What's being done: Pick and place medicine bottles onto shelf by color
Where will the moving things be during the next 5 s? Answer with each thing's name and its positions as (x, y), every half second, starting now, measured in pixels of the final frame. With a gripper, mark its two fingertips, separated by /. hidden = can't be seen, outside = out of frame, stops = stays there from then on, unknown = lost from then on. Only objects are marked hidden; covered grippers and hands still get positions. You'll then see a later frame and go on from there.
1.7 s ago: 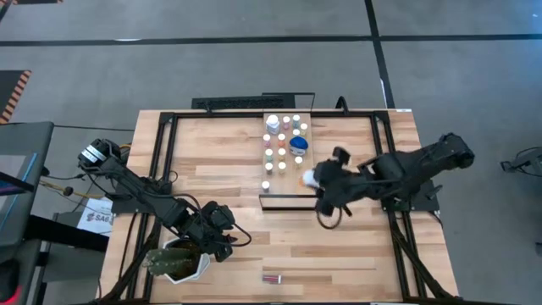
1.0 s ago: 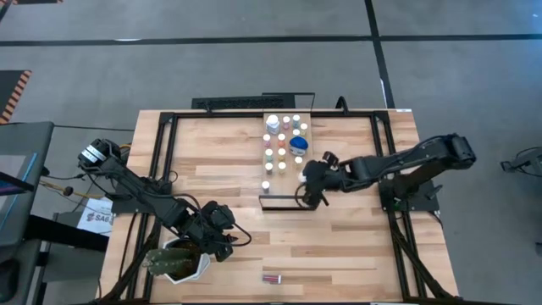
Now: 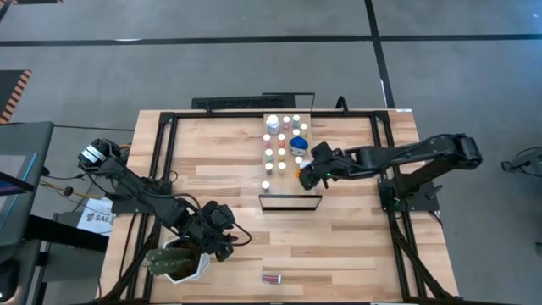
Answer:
robot's left gripper: (234, 228)/(238, 237) (234, 227)/(237, 238) (233, 226)/(236, 237) (233, 226)/(235, 237) (233, 226)/(235, 237) (233, 226)/(235, 237) (231, 226)/(234, 237) (241, 239)/(241, 251) (237, 245)/(237, 257) (235, 254)/(235, 266) (237, 265)/(235, 277)
robot's right gripper: (301, 171)/(310, 165) (301, 170)/(311, 166) (298, 175)/(308, 170) (297, 179)/(308, 174) (296, 181)/(306, 175) (293, 183)/(306, 174) (298, 182)/(305, 168) (310, 252)/(310, 230) (295, 277)/(298, 257) (285, 288)/(288, 267) (281, 288)/(284, 268)

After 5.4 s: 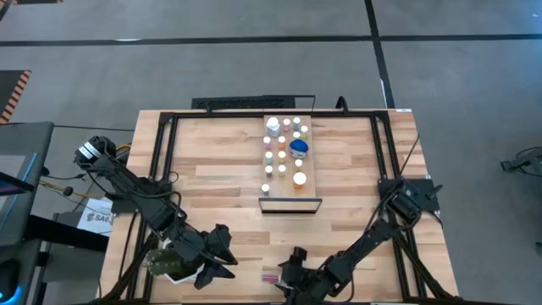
small pink bottle with white cap: (272, 279) (272, 279) (272, 278) (285, 268) (296, 250) (294, 232) (287, 210) (284, 211) (282, 212) stops
robot's left gripper: (237, 265)/(235, 276) (237, 264)/(235, 276) (237, 264)/(235, 276) (237, 264)/(235, 276) (250, 257)/(246, 270) (261, 227)/(260, 244) (270, 203)/(272, 223) (273, 202)/(275, 218) (275, 203)/(275, 216) (275, 213)/(275, 218) (275, 214)/(275, 220)
robot's right gripper: (276, 286)/(279, 266) (277, 287)/(280, 267) (276, 284)/(278, 274) (282, 290)/(282, 281) (300, 256)/(301, 248) (299, 237)/(300, 229) (291, 216)/(293, 208) (286, 213)/(287, 206) stops

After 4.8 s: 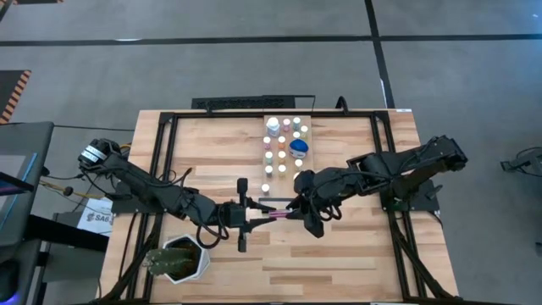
small pink bottle with white cap: (280, 213) (280, 214) (278, 216) (274, 222) (273, 223) (273, 223) (273, 223) (290, 192) (307, 162) hidden hidden
robot's left gripper: (275, 212)/(275, 219) (276, 213)/(276, 219) (274, 207)/(273, 215) (267, 220)/(265, 227) (268, 220)/(266, 227) (268, 219)/(266, 226) (269, 219)/(267, 226) (274, 210)/(271, 229) (273, 230)/(270, 246) (254, 252)/(249, 268) (251, 250)/(248, 266)
robot's right gripper: (286, 214)/(286, 207) (283, 216)/(281, 200) (310, 227)/(302, 206) (285, 226)/(284, 206) (282, 231)/(281, 211) (279, 231)/(278, 211) (279, 228)/(278, 219) (289, 208)/(289, 197) (305, 163)/(309, 155) (295, 183)/(297, 175) (292, 191)/(290, 183)

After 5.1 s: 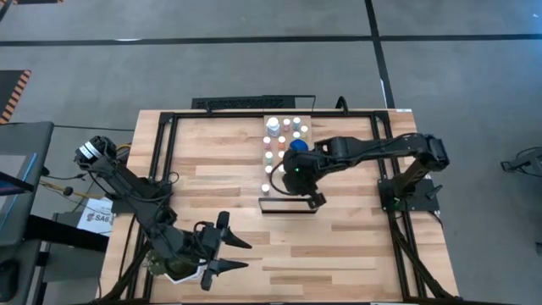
robot's left gripper: (251, 249)/(248, 264) (251, 245)/(248, 261) (248, 248)/(245, 264) (248, 232)/(248, 247) (247, 225)/(249, 240) (247, 222)/(249, 236) (246, 221)/(249, 235) stops
robot's right gripper: (293, 192)/(290, 185) (291, 190)/(285, 184) (293, 190)/(286, 185) (294, 193)/(287, 190) (291, 195)/(284, 192) (292, 194)/(284, 192) (289, 195)/(282, 193) (281, 190)/(274, 186) (284, 187)/(276, 181) (281, 185)/(274, 180) (287, 189)/(280, 185)

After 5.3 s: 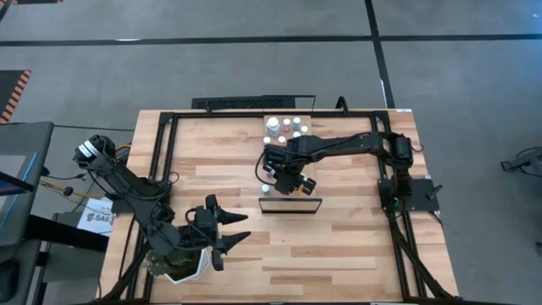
robot's left gripper: (248, 218)/(250, 232) (248, 218)/(250, 232) (246, 215)/(249, 229) (238, 190)/(240, 203) (221, 164)/(226, 174) (230, 163)/(234, 173) (238, 160)/(241, 170) (237, 167)/(239, 176) (236, 174)/(238, 184) (236, 175)/(237, 185) (235, 179)/(236, 189)
robot's right gripper: (287, 190)/(280, 186) (287, 191)/(277, 185) (290, 185)/(280, 177) (300, 162)/(292, 152) (313, 161)/(307, 147) (321, 161)/(320, 147) (319, 167)/(320, 154) (318, 171)/(319, 159) (321, 172)/(322, 161) stops

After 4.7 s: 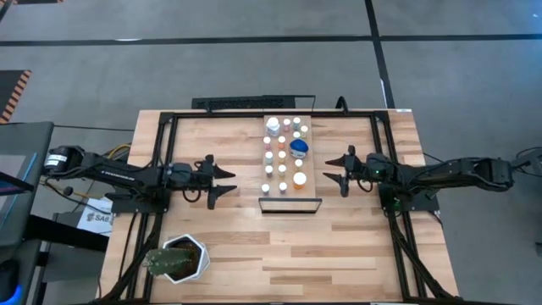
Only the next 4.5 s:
robot's left gripper: (236, 176)/(237, 186) (232, 177)/(233, 187) (227, 175)/(230, 184) (216, 182)/(220, 189) (215, 181)/(219, 189) (217, 172)/(220, 180) (214, 164)/(216, 172) (208, 151)/(211, 157) (202, 142)/(206, 147) (197, 136)/(202, 140)
robot's right gripper: (323, 173)/(325, 162) (323, 173)/(325, 162) (323, 174)/(325, 163) (323, 174)/(325, 163) (324, 175)/(327, 164) (329, 173)/(332, 162) (336, 164)/(339, 153) (342, 150)/(348, 140) (348, 139)/(356, 131) (358, 128)/(367, 123)

